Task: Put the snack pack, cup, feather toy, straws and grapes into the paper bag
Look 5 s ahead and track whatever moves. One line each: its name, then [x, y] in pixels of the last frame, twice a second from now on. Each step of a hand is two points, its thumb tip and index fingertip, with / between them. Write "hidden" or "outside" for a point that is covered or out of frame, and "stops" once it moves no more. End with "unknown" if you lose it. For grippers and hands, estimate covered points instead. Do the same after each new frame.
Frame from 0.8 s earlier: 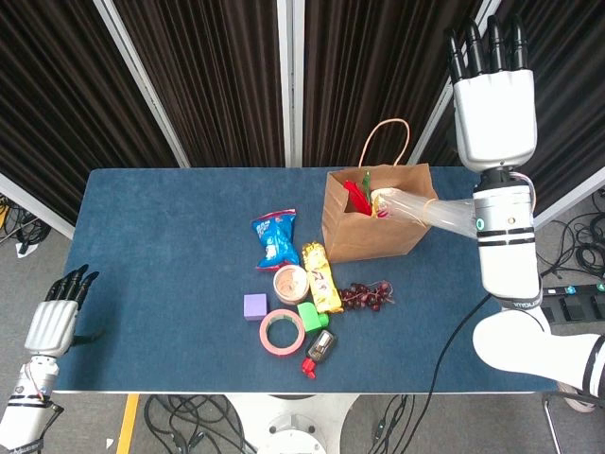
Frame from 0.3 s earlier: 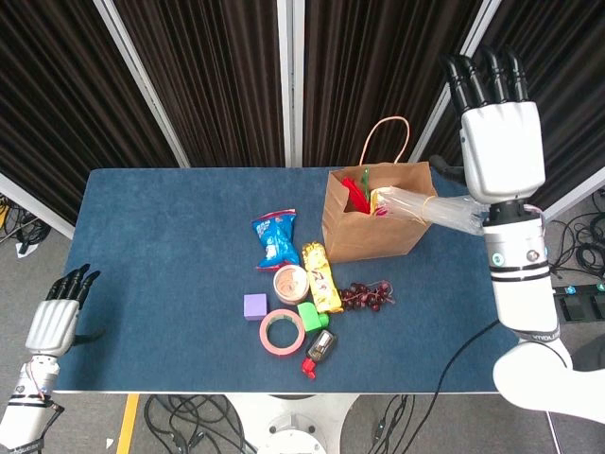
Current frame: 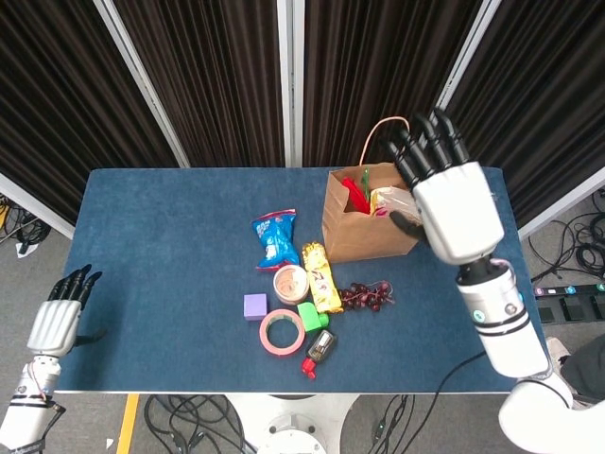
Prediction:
bunch of dark red grapes: [366, 296] [366, 296] [366, 296] [366, 296] [366, 296] [365, 297] [368, 297] [372, 292] [374, 277] [323, 254] [299, 188]
left robot hand: [105, 332]/[101, 272] [104, 333]/[99, 274] [101, 335]/[96, 275] [97, 337]/[94, 275] [95, 336]/[90, 276] [95, 336]/[89, 277] [95, 336]/[90, 278] [97, 336]/[92, 278] stops
right robot hand: [391, 214]/[390, 144] [372, 323]/[346, 270] [390, 330]/[376, 280] [374, 317]/[360, 270] [363, 315]/[351, 270] [359, 311]/[351, 281] [362, 308]/[357, 287] [372, 302]/[367, 282] [381, 288]/[374, 263] [332, 265]/[323, 238] [313, 203]/[303, 171]

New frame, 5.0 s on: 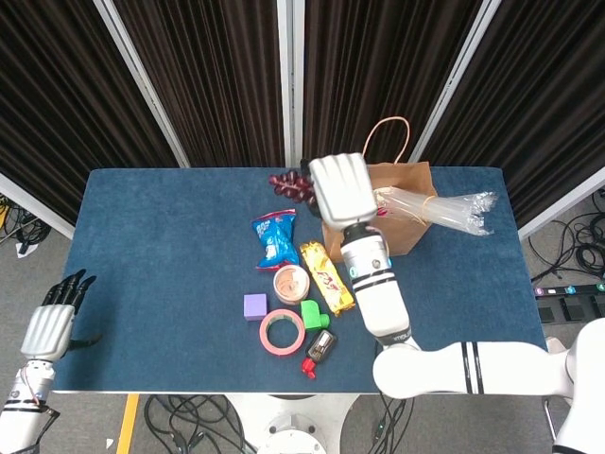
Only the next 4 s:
bunch of dark red grapes: [299, 188] [385, 134] [411, 147] [404, 159] [392, 177] [391, 182] stops
right robot hand: [313, 203]/[303, 171] [398, 158]/[398, 123] [420, 166]/[422, 135] [414, 177]/[414, 146] [404, 187]/[405, 142] [397, 184]/[400, 136] [412, 195]/[429, 142] [448, 238]/[468, 191] [485, 290]/[494, 258]

